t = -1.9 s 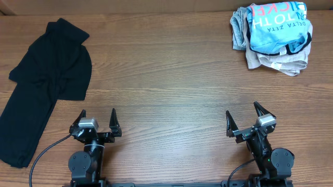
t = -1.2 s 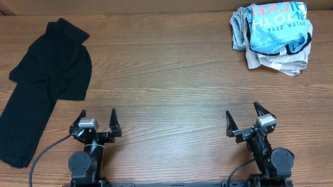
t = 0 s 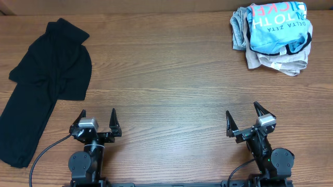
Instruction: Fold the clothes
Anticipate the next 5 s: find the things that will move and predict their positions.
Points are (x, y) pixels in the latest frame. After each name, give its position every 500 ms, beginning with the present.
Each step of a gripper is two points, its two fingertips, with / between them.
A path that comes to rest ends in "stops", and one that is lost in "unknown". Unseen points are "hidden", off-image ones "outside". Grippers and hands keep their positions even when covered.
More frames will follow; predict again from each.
black t-shirt: (46, 87) (46, 87) (46, 87) (46, 87) (46, 87) (46, 87) (46, 87) (46, 87) (64, 87) (117, 88) (144, 89)
robot's left gripper: (85, 111)/(113, 109) (85, 111)/(113, 109) (75, 107)/(106, 105) (60, 90)/(96, 87) (65, 71)/(97, 68) (67, 74)/(90, 72) (80, 83)/(90, 83) (86, 88)/(86, 88) (108, 85)/(108, 85) (187, 103)/(187, 103) (197, 86)/(205, 93)
robot's right gripper: (227, 111)/(254, 103) (231, 109)/(258, 102) (242, 104)/(275, 96) (242, 83)/(275, 73) (226, 63)/(250, 59) (216, 69)/(232, 70) (216, 70)/(230, 71) (218, 71)/(232, 73) (221, 71)/(237, 72) (246, 60)/(263, 64) (265, 52)/(282, 59)

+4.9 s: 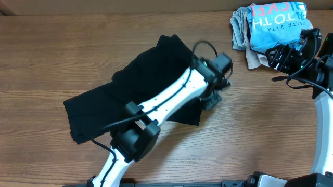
black t-shirt: (144, 89) (144, 89) (144, 89) (144, 89) (144, 89) (144, 89) (144, 89) (144, 89) (143, 88) (143, 81) (144, 75)
robot's left gripper: (202, 100)/(207, 104) (129, 48)/(150, 52) (101, 58)/(120, 60) (109, 77)/(121, 79) (121, 74)/(130, 75) (136, 79)/(142, 80) (136, 86)/(147, 85) (141, 89)/(147, 89) (134, 86)/(134, 86) (127, 41)/(128, 41) (101, 23)/(127, 24)
robot's right gripper: (266, 53)/(284, 60) (240, 54)/(256, 57) (220, 62)/(237, 64) (220, 62)/(237, 64) (220, 63)/(237, 65) (222, 66)/(240, 68) stops

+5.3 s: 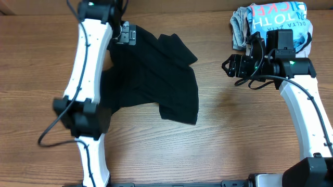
black t-shirt: (144, 75) (144, 75) (144, 75) (144, 75) (144, 75) (144, 75) (144, 75) (135, 75) stops
robot's left gripper: (101, 40)/(129, 40) (93, 51)/(125, 50) (94, 97)/(122, 93) (85, 121)/(107, 110) (92, 113)/(102, 110) (95, 117)/(102, 115) (96, 110)/(96, 110) (56, 67)/(56, 67) (43, 85)/(66, 72) (76, 103)/(94, 93) (77, 96)/(90, 89)
robot's right gripper: (223, 67)/(240, 70) (215, 70)/(238, 74) (213, 72)/(237, 76) (213, 73)/(238, 77) stops

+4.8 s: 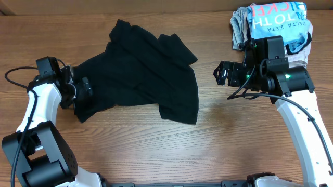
robot's left gripper: (75, 98)/(92, 89) (78, 101)/(90, 94) (77, 99)/(88, 92) (84, 100)/(94, 94) (85, 99)/(89, 96) (86, 99)/(86, 99) (72, 83)/(72, 83) (70, 72)/(70, 72) (76, 93)/(91, 86) (83, 104)/(93, 97) (83, 100)/(91, 95)
robot's right gripper: (215, 74)/(240, 77) (215, 74)/(240, 77) (215, 73)/(240, 77) (215, 73)/(240, 76) (215, 73)/(240, 76) (215, 72)/(240, 76) (215, 72)/(240, 76) (205, 88)/(225, 91) (200, 90)/(222, 92) stops

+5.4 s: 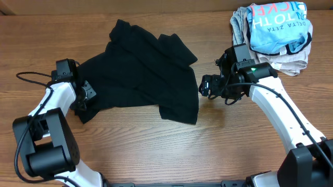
black t-shirt: (135, 74) (135, 75) (135, 75) (135, 74) (136, 74) (139, 72) (145, 67) (151, 66) (144, 56) (139, 36) (143, 18)
robot's left gripper: (84, 101)/(89, 97) (86, 103)/(86, 103) (73, 87)/(73, 87) (79, 90)/(80, 90) (82, 87)/(82, 86) (82, 83)/(83, 83) (50, 46)/(50, 46) (16, 37)/(16, 37) outside outside (33, 19)/(33, 19)
robot's right gripper: (200, 90)/(222, 93) (200, 90)/(222, 93) (200, 91)/(222, 94) (198, 102)/(217, 104) (189, 117)/(205, 115) (198, 119)/(199, 119) (236, 52)/(236, 52) (266, 39)/(266, 39) (271, 28)/(271, 28) outside outside

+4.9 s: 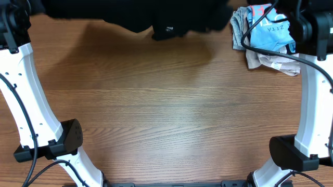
black t-shirt: (142, 10) (147, 46) (151, 61) (153, 73) (153, 82) (152, 81) stops
robot's left gripper: (19, 2)/(19, 2) (64, 47)/(64, 47) (77, 82)/(78, 82) (81, 111)/(81, 110) (92, 132)/(92, 132) (90, 112)/(90, 112) (89, 99)/(89, 99) (87, 98)/(97, 91) (74, 88)/(97, 76) (82, 81)/(106, 70) (84, 80)/(109, 71)
robot's right gripper: outside (231, 37)/(231, 37) (234, 66)/(234, 66) (236, 103)/(236, 103) (233, 116)/(233, 116) (225, 89)/(225, 89) (219, 76)/(219, 76) (207, 76)/(219, 77) (205, 62)/(225, 62) (211, 67)/(220, 67) (215, 87)/(220, 88)

